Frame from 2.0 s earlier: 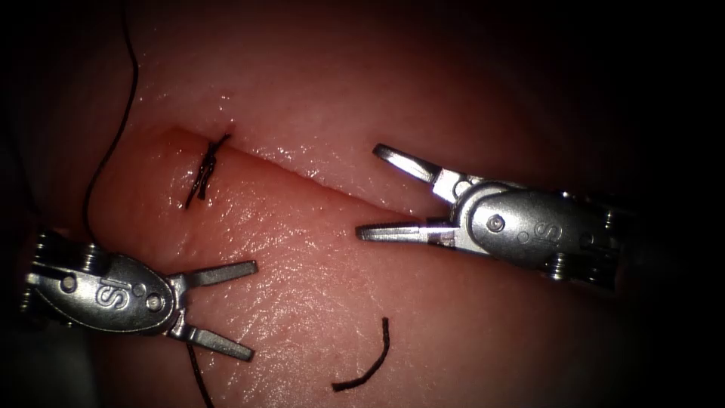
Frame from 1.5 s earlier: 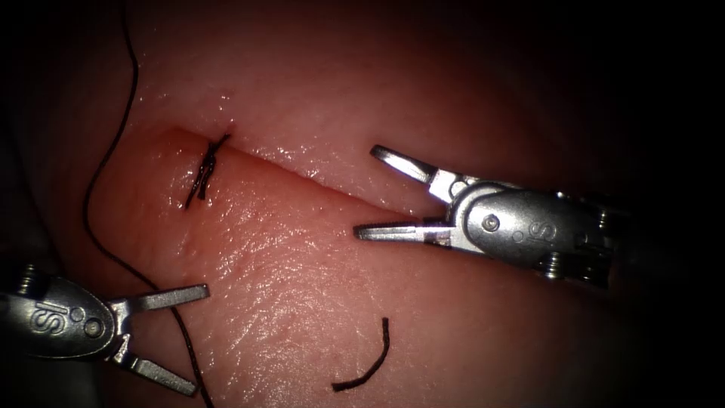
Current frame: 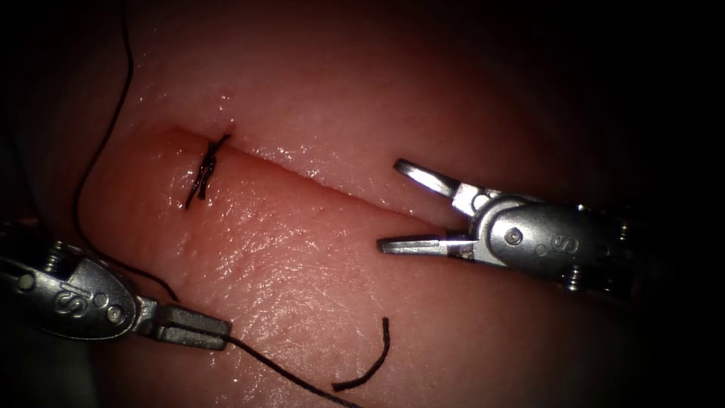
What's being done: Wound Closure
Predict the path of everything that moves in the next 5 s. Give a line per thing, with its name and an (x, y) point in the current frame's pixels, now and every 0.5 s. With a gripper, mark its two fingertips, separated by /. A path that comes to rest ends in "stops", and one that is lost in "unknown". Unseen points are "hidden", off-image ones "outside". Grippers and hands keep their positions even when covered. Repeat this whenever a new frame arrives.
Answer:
long black suture thread: (142, 244) (210, 198) (272, 142) (357, 130) (346, 91) (351, 79) (394, 111) (381, 155) (309, 198) (276, 211) (249, 221)
short black thread piece: (369, 363) (369, 363) (369, 363) (369, 364) (347, 289) stops
left gripper: (230, 329)/(225, 343) (246, 137)/(241, 153) (318, 8)/(315, 23) outside outside outside outside (336, 50)/(319, 147) (256, 126)/(238, 264) (181, 152)/(162, 299) (133, 132)/(121, 277)
right gripper: (395, 164)/(377, 245) (421, 173)/(404, 254) (429, 194)/(411, 271) (419, 212)/(401, 287) (426, 216)/(408, 292) (429, 224)/(411, 298) (475, 240)/(455, 312) (559, 252)/(532, 322) (635, 252)/(602, 321) (617, 241)/(585, 313) (597, 232)/(567, 306)

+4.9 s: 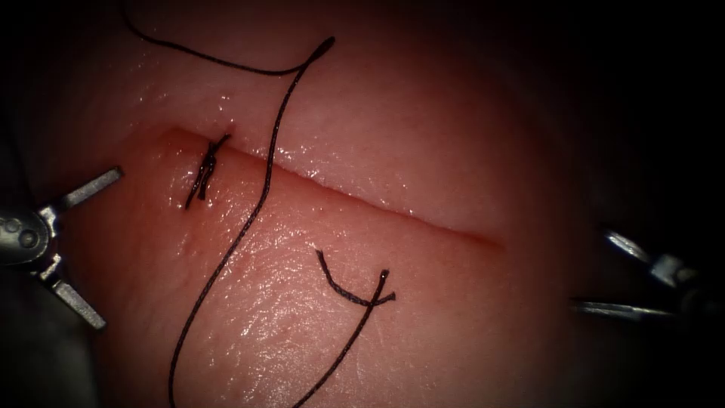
long black suture thread: (249, 221) (249, 221) (249, 221) (249, 221) (259, 220) (316, 228) (398, 287) (410, 320) (336, 303) (258, 289) (229, 317)
left gripper: (120, 172)/(102, 326) (189, 32)/(191, 150) (237, 7)/(233, 104) (239, 40)/(230, 104) (261, 103)/(259, 117) (384, 162)/(381, 180) (521, 220)/(513, 262) (559, 223)/(537, 353) (410, 251)/(386, 384) (280, 269)/(258, 406) (180, 272)/(163, 406)
right gripper: (603, 232)/(572, 306) (585, 234)/(556, 309) (579, 243)/(549, 317) (572, 249)/(542, 323) (567, 250)/(537, 325) (564, 250)/(536, 325) (573, 253)/(544, 327) (588, 247)/(560, 323) (591, 249)/(562, 324) (594, 251)/(564, 325) (586, 253)/(556, 326)

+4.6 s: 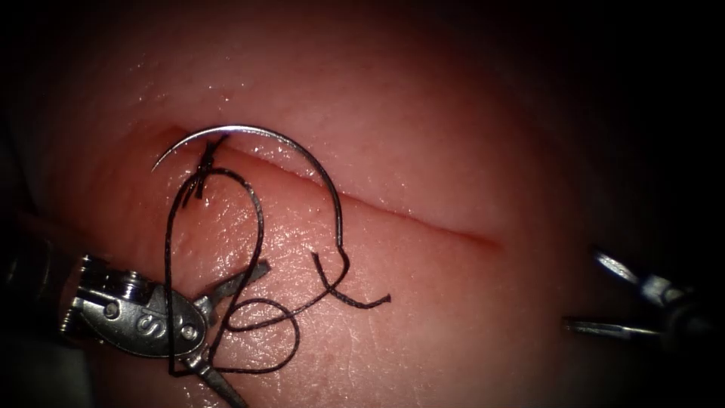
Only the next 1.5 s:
long black suture thread: (238, 289) (227, 324) (221, 346) (221, 346)
left gripper: (268, 265)/(250, 406) (158, 274)/(141, 406) (92, 279)/(75, 406) outside
right gripper: (594, 252)/(564, 325) (584, 253)/(554, 326) (574, 252)/(545, 325) (568, 249)/(538, 322)

